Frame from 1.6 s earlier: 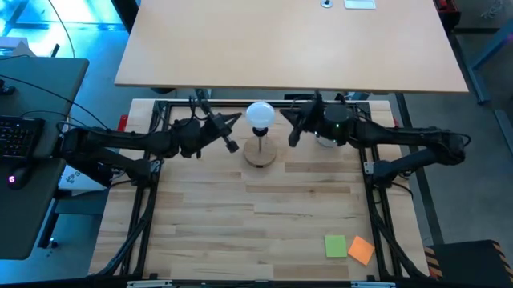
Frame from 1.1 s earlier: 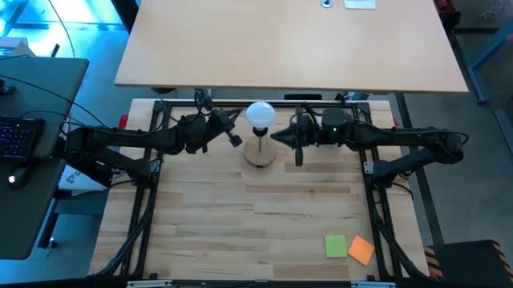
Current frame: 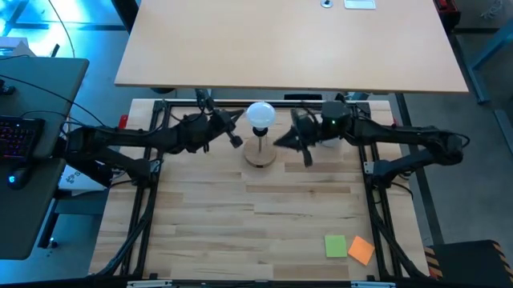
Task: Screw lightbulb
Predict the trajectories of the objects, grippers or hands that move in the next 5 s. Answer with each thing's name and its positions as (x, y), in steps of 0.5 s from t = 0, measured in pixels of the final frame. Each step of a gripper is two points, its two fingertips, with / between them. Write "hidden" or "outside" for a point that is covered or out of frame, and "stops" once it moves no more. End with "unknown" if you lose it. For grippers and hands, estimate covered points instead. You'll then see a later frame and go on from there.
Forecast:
robot's left gripper: (244, 111)/(244, 111) (244, 118)/(244, 118) (247, 122)/(247, 122) (245, 111)/(245, 111) (244, 117)/(244, 117) (246, 112)/(246, 112) (242, 112)/(242, 112) (248, 113)/(248, 113) (239, 104)/(239, 104) (247, 118)/(247, 118) (246, 114)/(246, 114)
robot's right gripper: (274, 142)/(274, 142) (280, 114)/(280, 114) (280, 110)/(280, 109) (271, 135)/(270, 133) (280, 114)/(280, 113) (272, 128)/(272, 127) (281, 120)/(281, 118) (275, 123)/(275, 122) (278, 130)/(278, 128) (287, 99)/(288, 98) (282, 112)/(282, 110)

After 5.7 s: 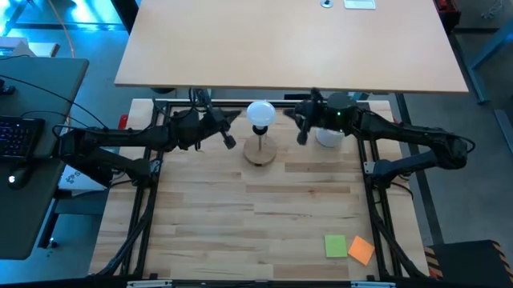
robot's left gripper: (241, 111)/(241, 111) (246, 120)/(246, 120) (246, 111)/(246, 111) (242, 113)/(242, 113) (241, 114)/(241, 114) (242, 113)/(242, 113) (237, 106)/(237, 106) (247, 118)/(247, 118) (243, 107)/(243, 107) (247, 117)/(247, 117) (248, 108)/(248, 108)
robot's right gripper: (284, 114)/(284, 113) (279, 110)/(279, 109) (273, 131)/(273, 129) (282, 119)/(282, 117) (287, 110)/(287, 109) (273, 112)/(273, 111) (270, 135)/(270, 134) (277, 112)/(278, 111) (274, 135)/(274, 134) (282, 112)/(283, 111) (272, 121)/(272, 119)

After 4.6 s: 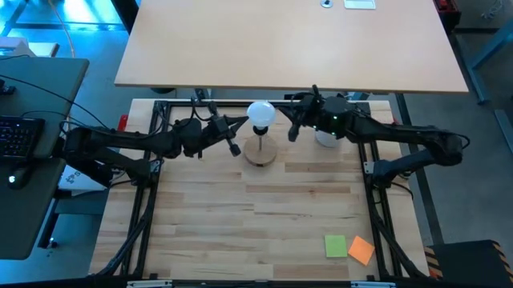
robot's left gripper: (248, 117)/(248, 117) (249, 110)/(249, 110) (243, 108)/(243, 109) (246, 106)/(246, 106) (240, 105)/(240, 105) (244, 112)/(244, 112) (241, 105)/(241, 105) (241, 115)/(241, 115) (248, 115)/(248, 115) (242, 108)/(242, 108) (246, 114)/(246, 114)
robot's right gripper: (279, 108)/(280, 107) (270, 128)/(270, 127) (282, 107)/(283, 106) (273, 127)/(273, 126) (282, 113)/(282, 111) (277, 110)/(277, 108) (271, 127)/(272, 126) (281, 112)/(281, 111) (277, 116)/(277, 115) (276, 123)/(276, 122) (275, 110)/(276, 109)

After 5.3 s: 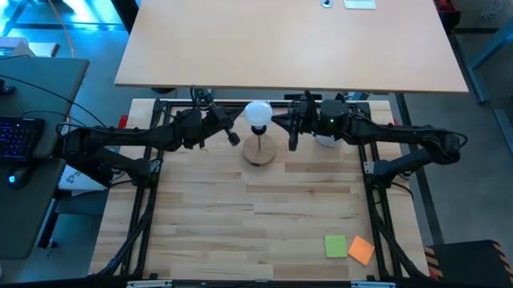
robot's left gripper: (244, 109)/(244, 109) (240, 110)/(240, 110) (244, 111)/(244, 111) (235, 106)/(235, 106) (243, 116)/(243, 116) (240, 102)/(240, 102) (249, 95)/(249, 95) (252, 98)/(252, 98) (254, 103)/(254, 103) (252, 108)/(252, 108) (239, 100)/(239, 100)
robot's right gripper: (272, 120)/(272, 118) (276, 123)/(276, 122) (273, 122)/(273, 121) (277, 136)/(277, 135) (278, 141)/(278, 141) (286, 134)/(286, 134) (271, 124)/(271, 124) (269, 119)/(269, 119) (272, 108)/(272, 108) (276, 100)/(276, 100) (271, 117)/(271, 117)

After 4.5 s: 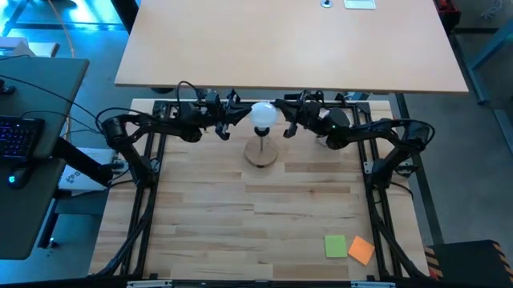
white light bulb: (263, 115) (262, 115) (262, 115) (261, 114) (261, 114) (263, 112) (259, 111) (254, 110) stops
robot's left gripper: (252, 108)/(252, 108) (239, 100)/(239, 100) (249, 109)/(249, 109) (248, 117)/(248, 117) (247, 105)/(247, 105) (251, 115)/(251, 115) (247, 118)/(247, 118) (239, 105)/(239, 105) (245, 109)/(245, 109) (250, 125)/(250, 125) (235, 103)/(235, 103)
robot's right gripper: (276, 100)/(276, 100) (271, 117)/(271, 117) (272, 112)/(272, 112) (278, 102)/(278, 102) (275, 118)/(275, 118) (278, 108)/(278, 108) (281, 105)/(281, 105) (278, 121)/(278, 121) (275, 120)/(275, 120) (283, 100)/(283, 100) (279, 119)/(279, 119)

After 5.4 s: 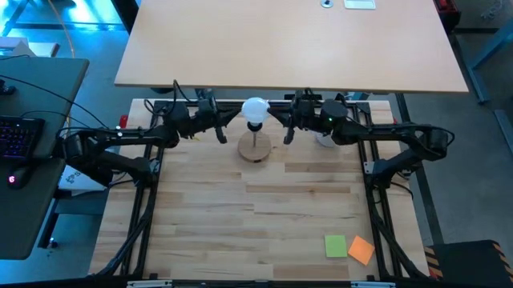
robot's left gripper: (242, 110)/(242, 110) (244, 120)/(244, 120) (237, 107)/(237, 107) (238, 108)/(238, 108) (244, 122)/(244, 122) (237, 103)/(237, 103) (246, 122)/(246, 122) (236, 102)/(236, 102) (245, 118)/(245, 118) (237, 103)/(237, 103) (250, 121)/(250, 121)
robot's right gripper: (268, 110)/(268, 110) (271, 94)/(271, 94) (274, 110)/(274, 110) (272, 111)/(272, 111) (275, 95)/(275, 95) (272, 113)/(272, 113) (272, 98)/(272, 98) (276, 112)/(276, 112) (275, 96)/(275, 96) (272, 113)/(272, 113) (276, 99)/(276, 99)

